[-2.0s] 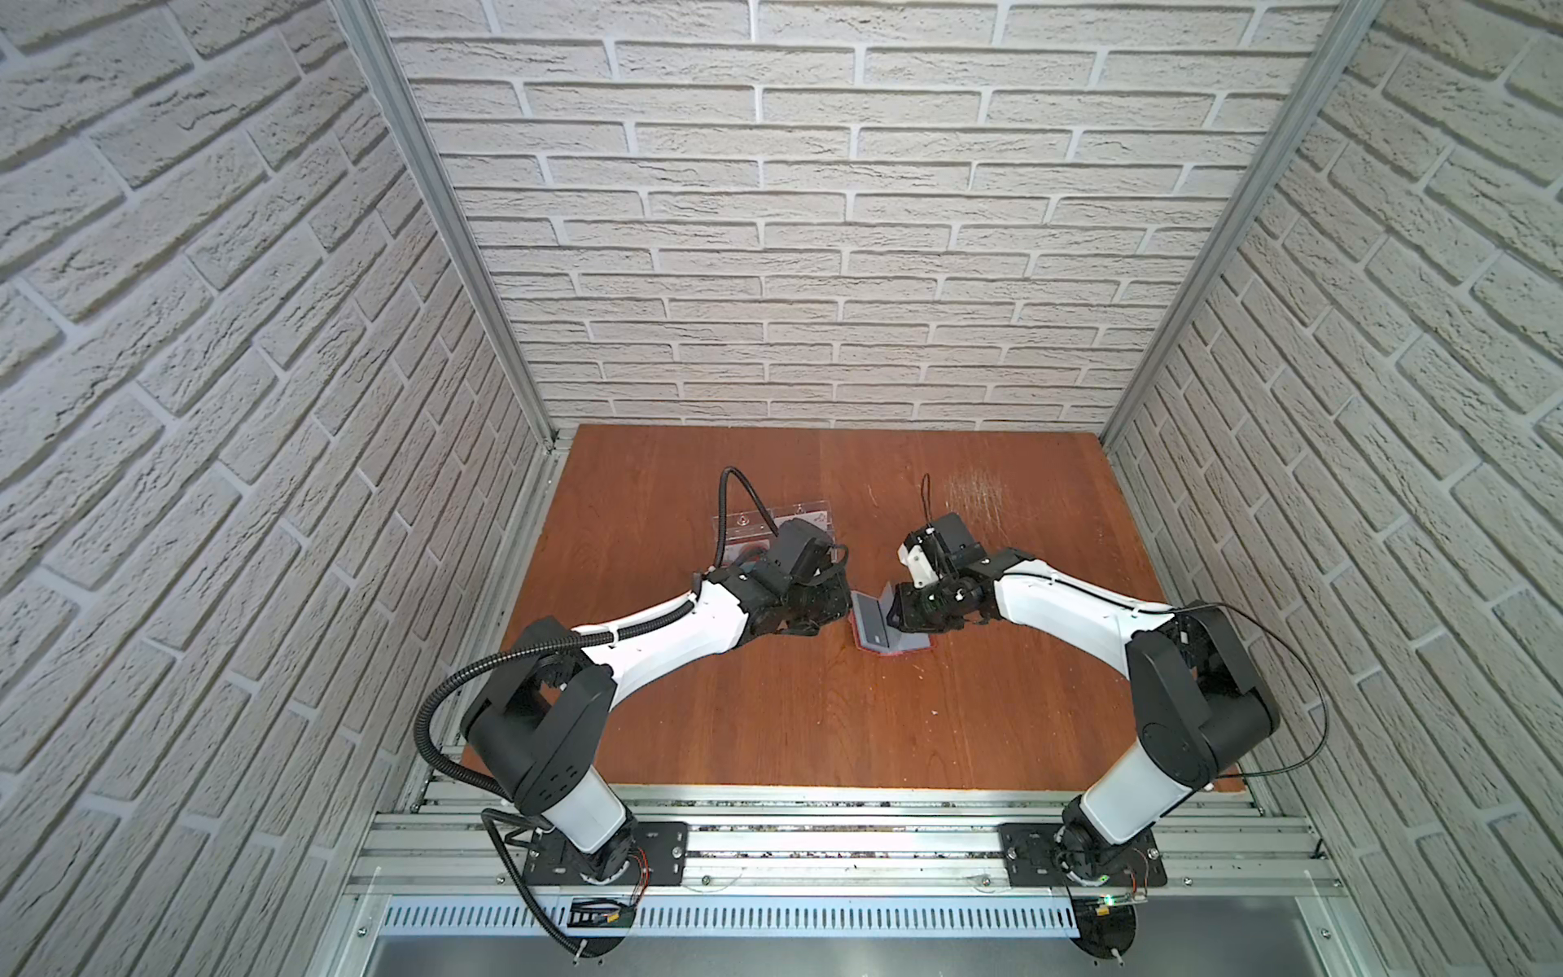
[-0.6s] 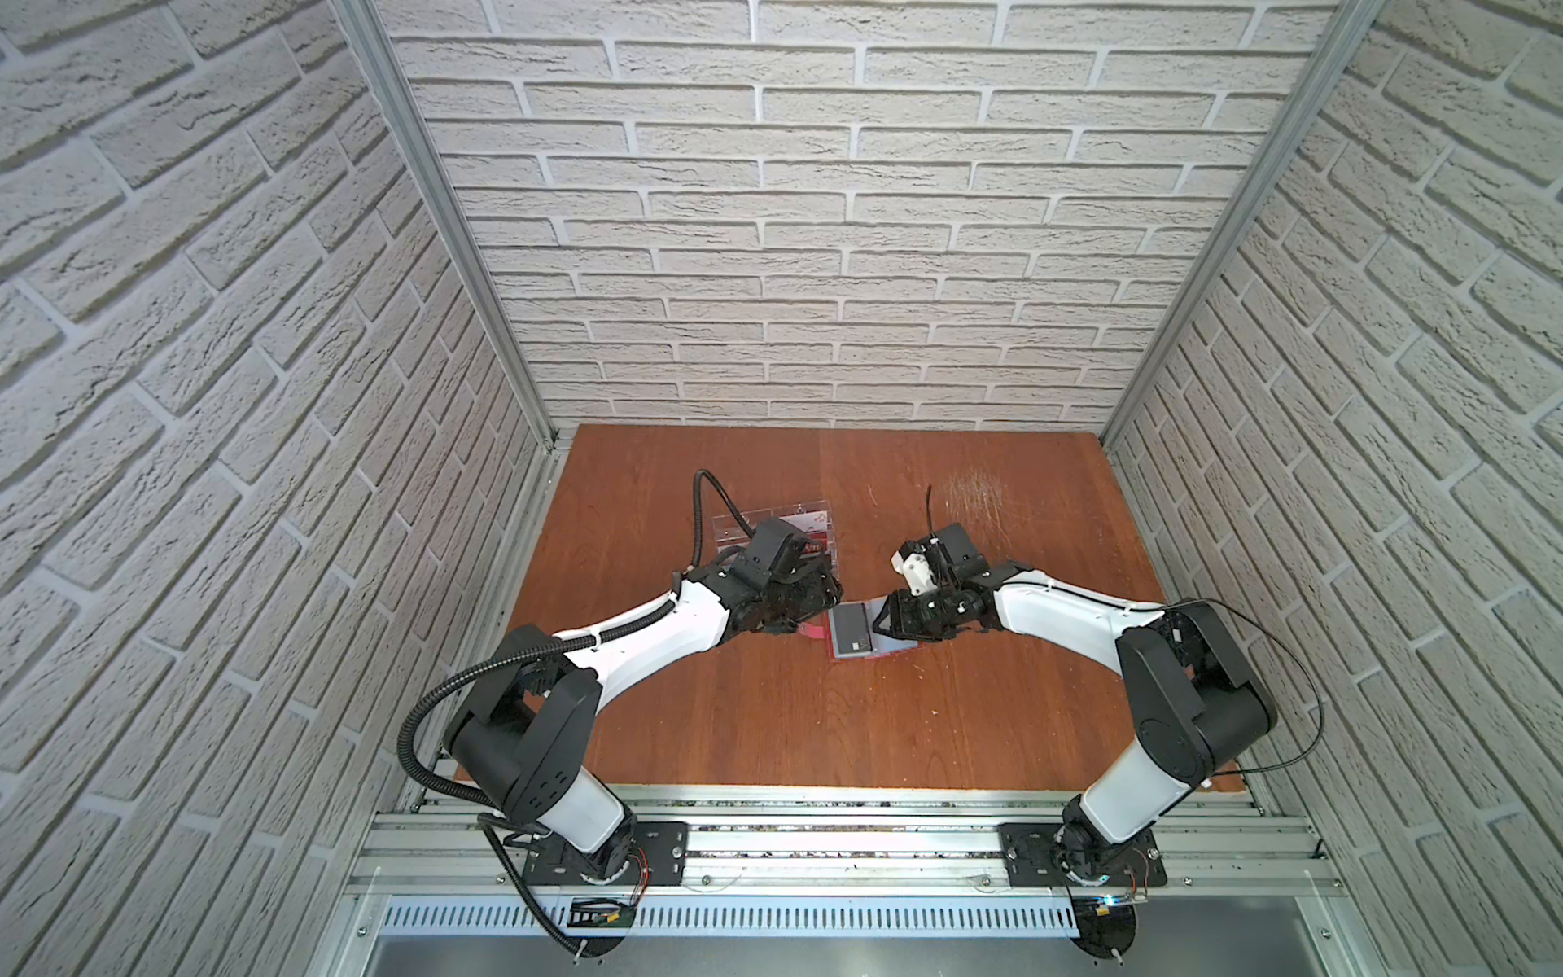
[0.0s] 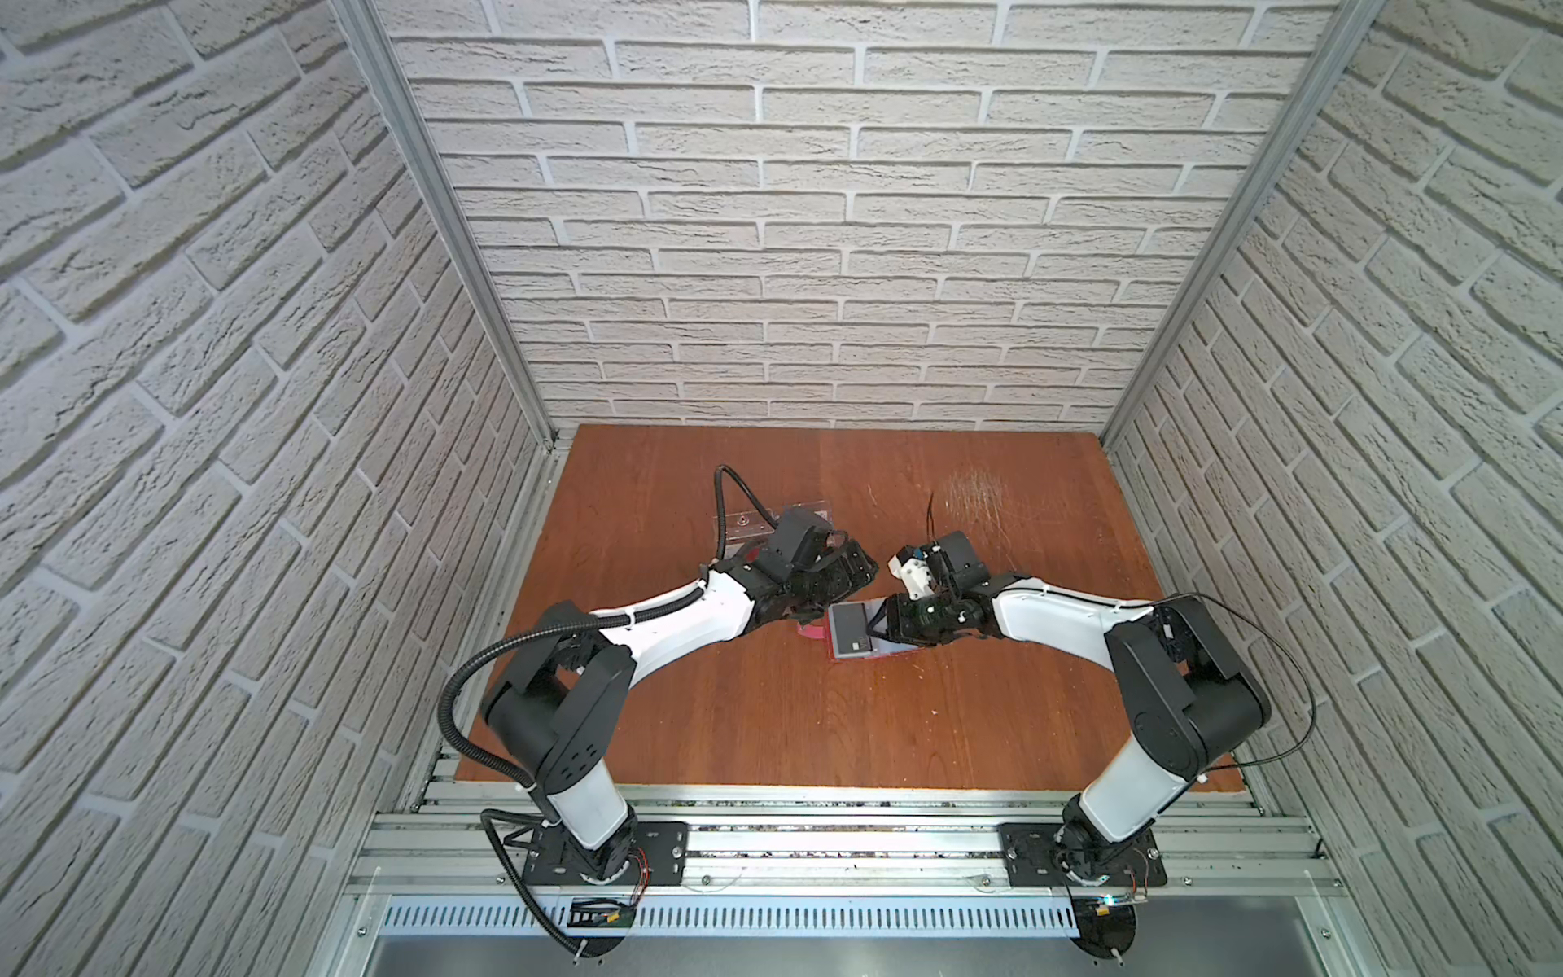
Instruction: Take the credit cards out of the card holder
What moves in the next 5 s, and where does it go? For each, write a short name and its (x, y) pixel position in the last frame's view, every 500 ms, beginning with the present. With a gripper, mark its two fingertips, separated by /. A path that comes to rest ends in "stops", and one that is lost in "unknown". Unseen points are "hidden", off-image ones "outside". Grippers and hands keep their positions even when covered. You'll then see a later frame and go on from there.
left gripper: (867, 564)/(874, 574) (869, 575)/(874, 584) (861, 591)/(865, 599) stops

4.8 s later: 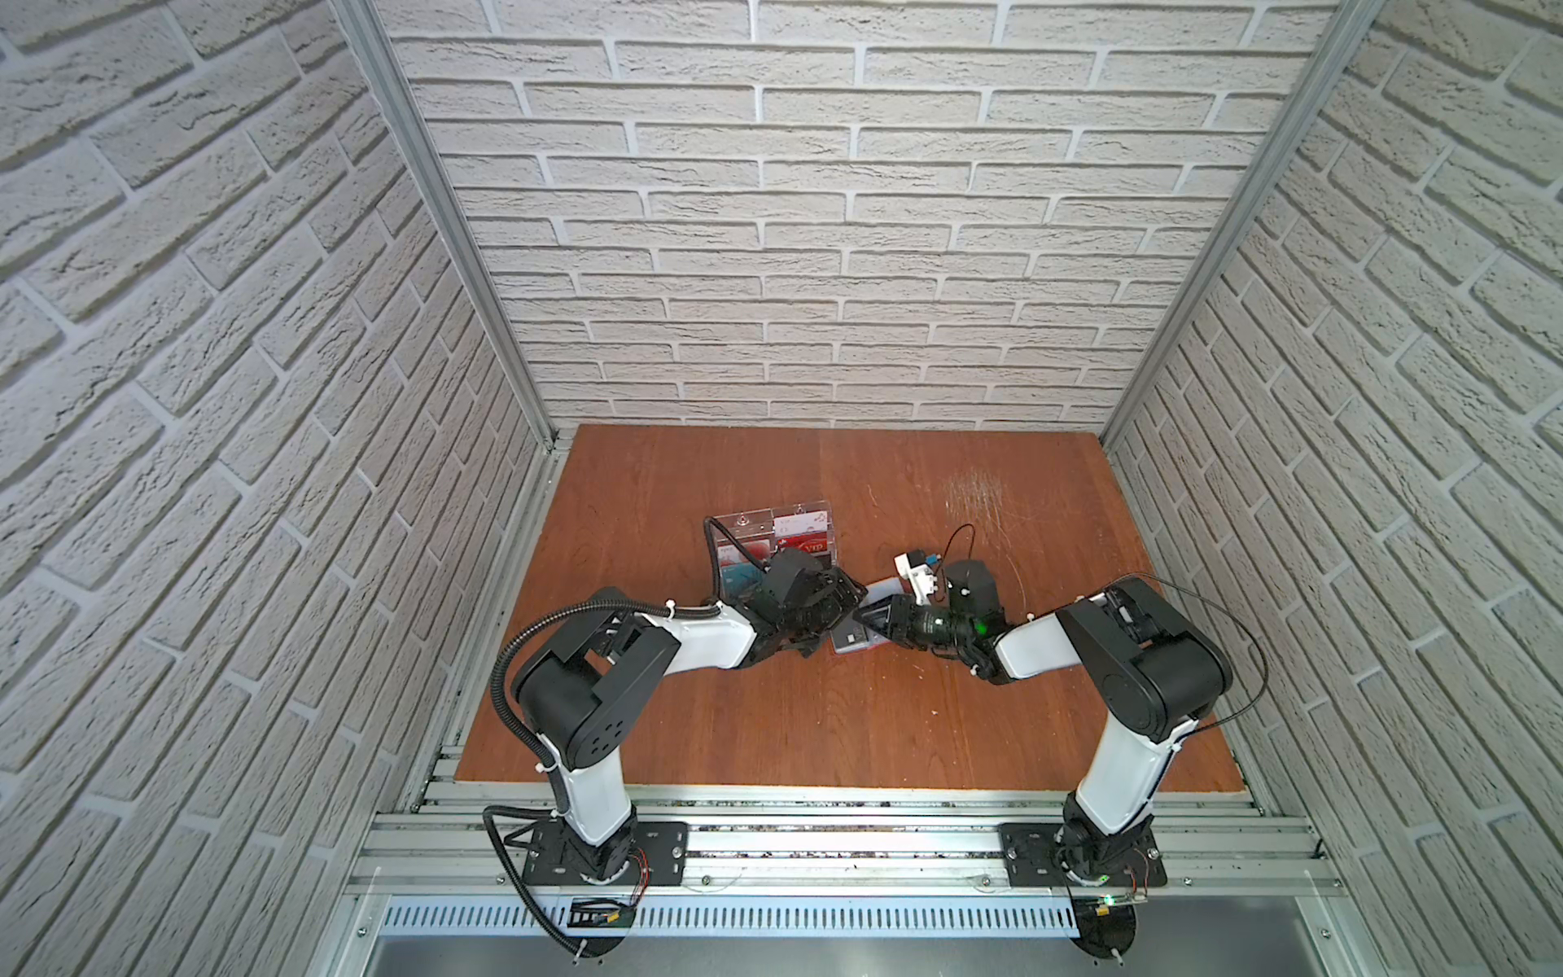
black credit card: (847, 623) (850, 623) (851, 623) (853, 623) (854, 623) (856, 623) (863, 624) (877, 626) (883, 628) stops
right gripper: (857, 611)/(857, 620) (852, 616)/(852, 625) (852, 617)/(852, 627) (852, 618)/(852, 628) (853, 619)/(853, 628) (854, 620)/(854, 628) (861, 622)/(861, 629) (878, 626)/(878, 633) (885, 628)/(885, 635) stops

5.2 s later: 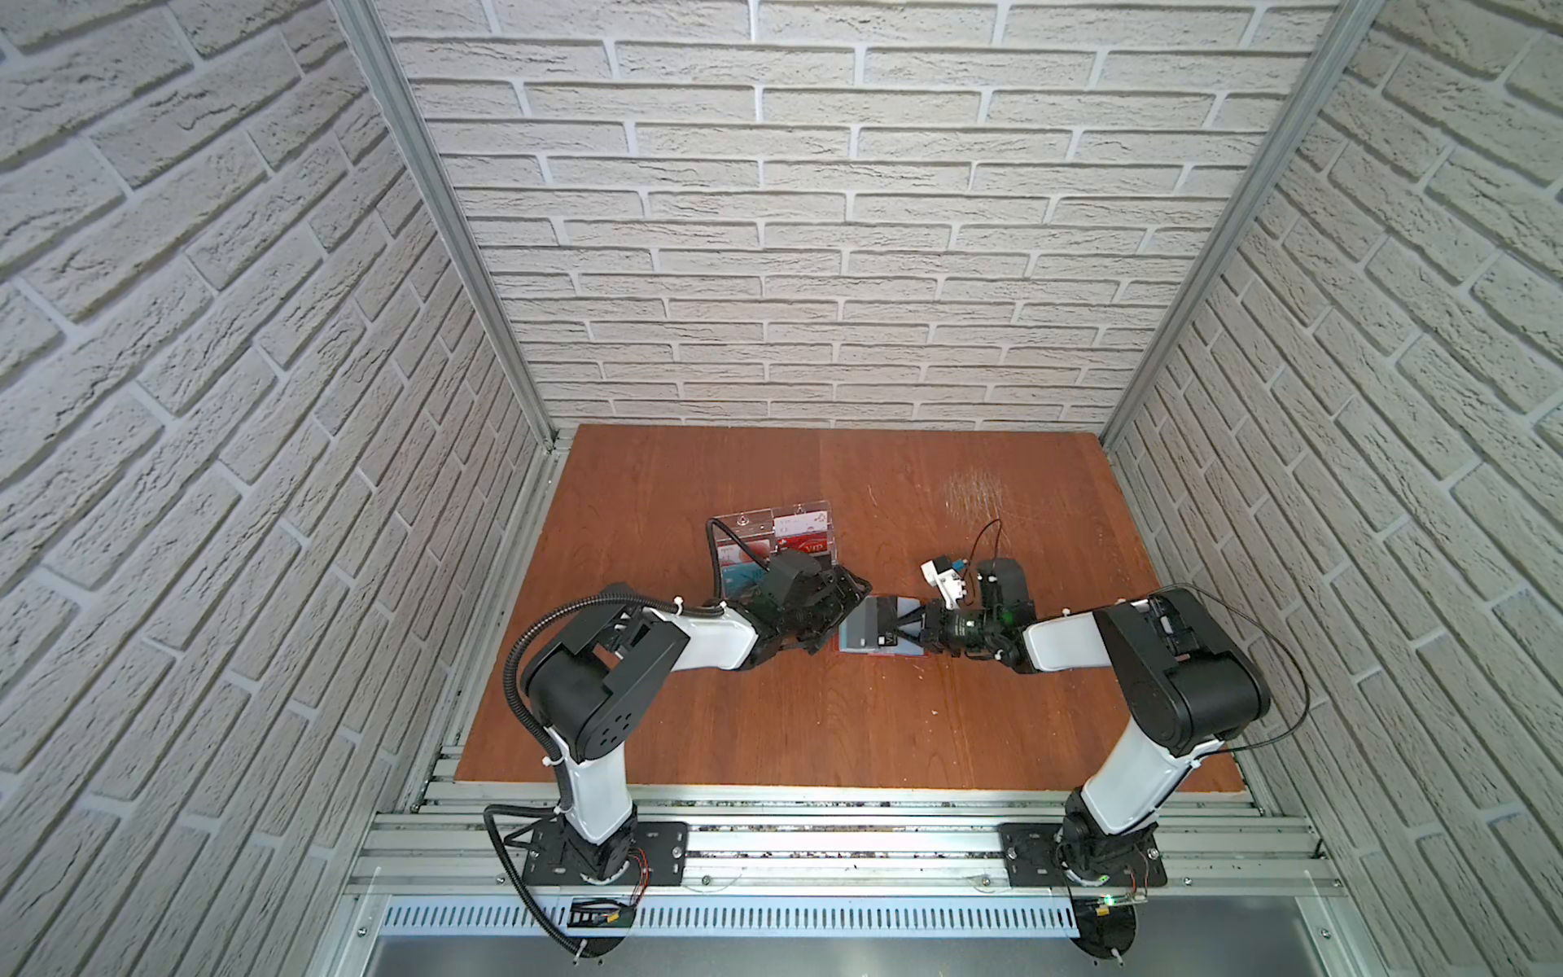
black credit card: (891, 623) (900, 619) (911, 600) (921, 551) (922, 522) (920, 508) (915, 506) (906, 509) (879, 513) (840, 508) (825, 552)
left gripper: (864, 584)/(867, 591) (871, 584)/(873, 591) (872, 590)/(874, 599) (880, 554)/(888, 566) (891, 515)/(900, 536) (899, 496)/(906, 517) (898, 506)/(902, 513) (889, 508)/(891, 516) (862, 510)/(864, 518) (821, 510)/(823, 518) (808, 554)/(811, 562)
right gripper: (896, 623)/(896, 630) (911, 619)/(911, 626) (923, 604)/(923, 612) (931, 560)/(929, 565) (930, 534)/(928, 539) (927, 522)/(925, 527) (924, 520)/(920, 526) (924, 518)/(919, 530) (918, 520)/(923, 542) (909, 537)/(928, 564) (896, 562)/(926, 589)

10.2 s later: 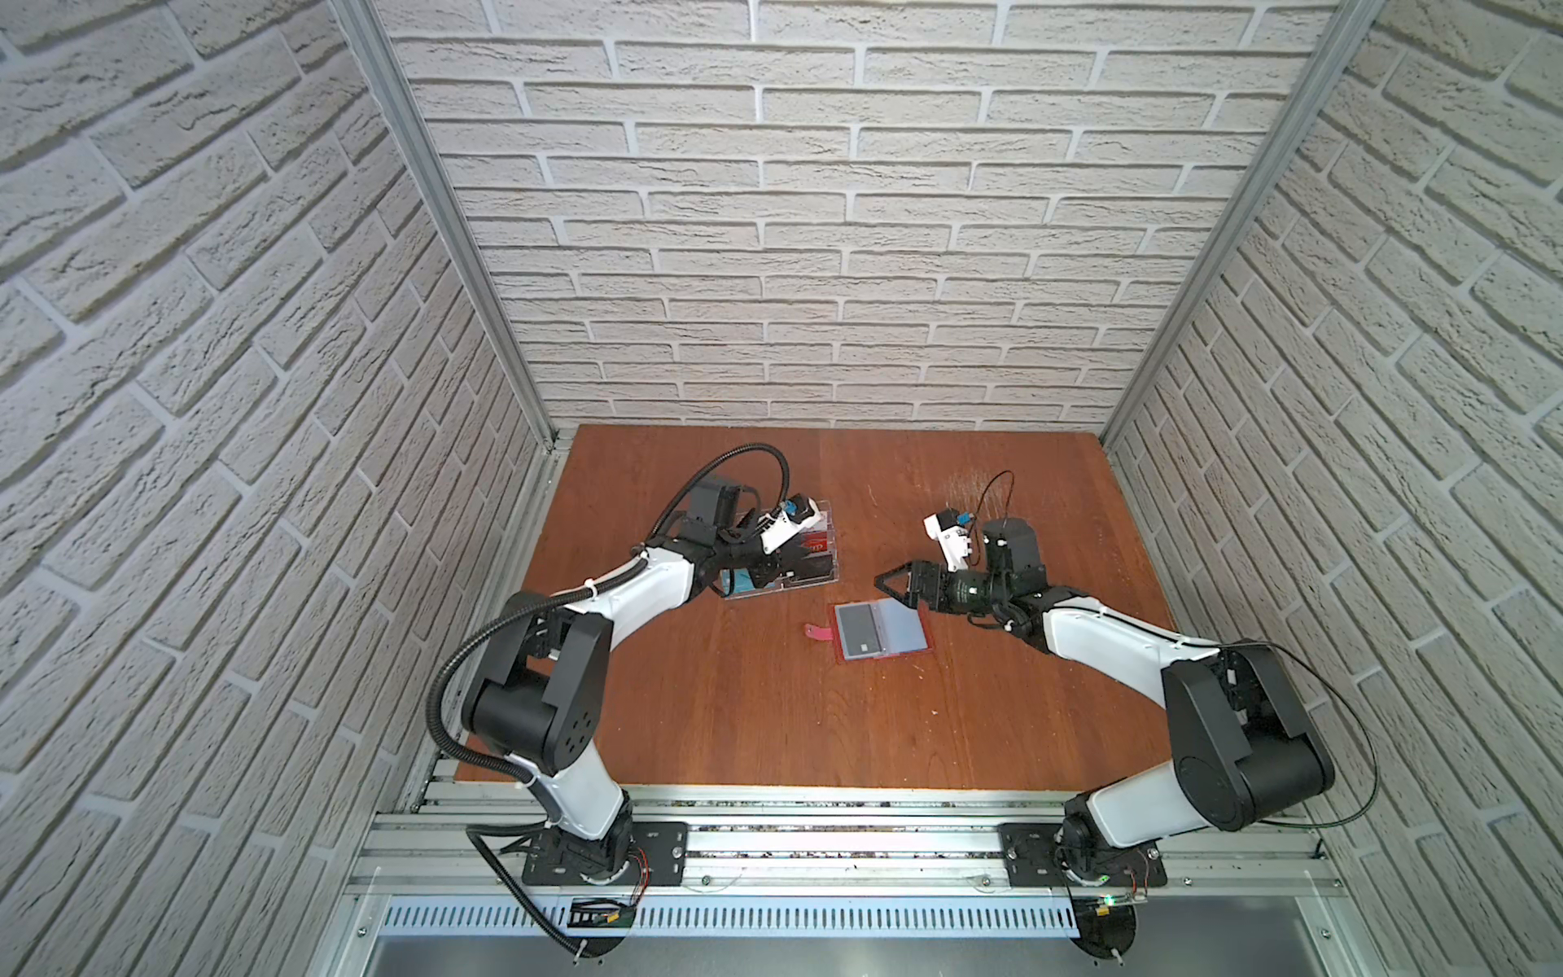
left gripper: (799, 559)/(791, 579) (819, 576)/(804, 601) (819, 591)/(800, 621) (803, 584)/(792, 615) (841, 556)/(842, 581) (851, 578)/(851, 594) (847, 587)/(847, 601) (842, 590)/(842, 602) (841, 585)/(841, 597) (847, 590)/(846, 602) (850, 596)/(846, 609)
right gripper: (879, 576)/(911, 603) (891, 598)/(920, 625) (902, 619)/(928, 645) (904, 629)/(927, 651) (903, 633)/(922, 653) (893, 629)/(913, 648) (894, 613)/(912, 634) (892, 604)/(909, 625) (875, 625)/(889, 642) stops

